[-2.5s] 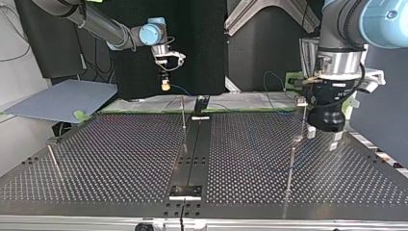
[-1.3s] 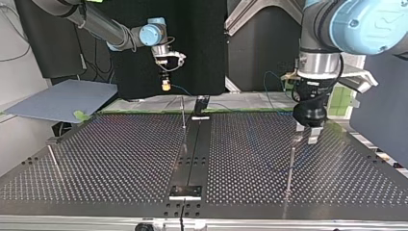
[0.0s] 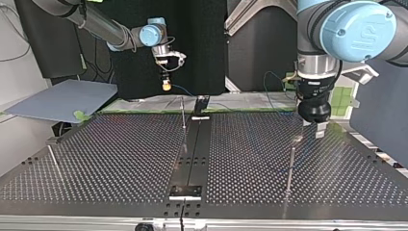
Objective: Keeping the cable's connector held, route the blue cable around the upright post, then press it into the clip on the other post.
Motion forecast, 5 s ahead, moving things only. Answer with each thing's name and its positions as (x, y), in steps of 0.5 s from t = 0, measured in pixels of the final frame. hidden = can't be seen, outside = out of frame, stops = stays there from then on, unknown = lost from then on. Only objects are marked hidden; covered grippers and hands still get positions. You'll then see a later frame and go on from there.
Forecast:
robot's left gripper: (314, 128) (314, 128) (309, 128) (283, 130) (262, 135) (255, 137) (252, 138) (257, 145) (251, 147) (252, 147) (251, 152)

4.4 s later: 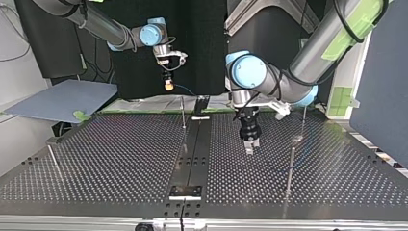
robot's left gripper: (252, 147) (252, 152) (259, 159) (265, 160) (266, 157) (260, 150) (257, 143) (254, 136) (250, 130) (247, 124) (246, 117)

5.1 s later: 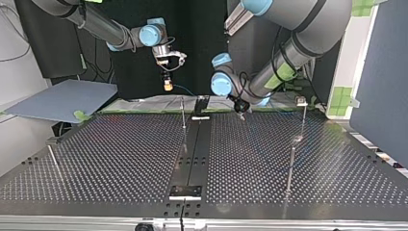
robot's left gripper: (245, 115) (239, 103) (229, 100) (220, 98) (214, 97) (208, 99) (201, 97) stops

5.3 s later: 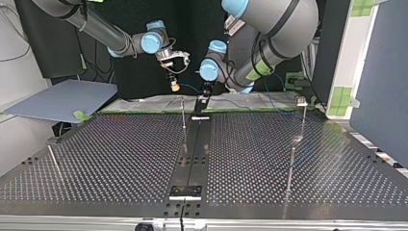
blue cable: (256, 127) (256, 127) (254, 128) (254, 127) (254, 126) (254, 126) (253, 125) (251, 124) (249, 124) (246, 125) (245, 126)
robot's left gripper: (203, 98) (199, 98) (198, 100) (199, 100) (198, 100) (196, 100) (196, 100) (195, 100) (194, 100) (190, 104) (189, 113)
robot's right gripper: (175, 86) (175, 86) (174, 86) (173, 86) (168, 88) (163, 91) (160, 92) (155, 96) (152, 99) (147, 102) (144, 104)

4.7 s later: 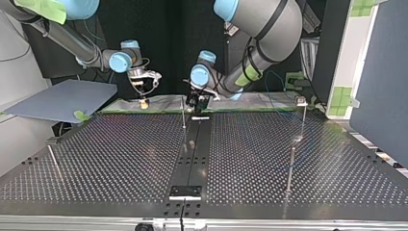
robot's left gripper: (188, 109) (191, 114) (194, 114) (194, 115) (195, 119) (193, 120) (195, 118) (193, 110) (194, 103) (193, 95) (186, 94)
robot's right gripper: (145, 103) (144, 105) (146, 105) (144, 109) (139, 113) stops

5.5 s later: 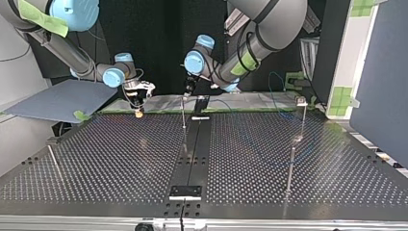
robot's left gripper: (185, 95) (185, 95) (185, 94) (183, 93) (180, 84) (190, 78) (199, 69) (210, 58) (219, 48) stops

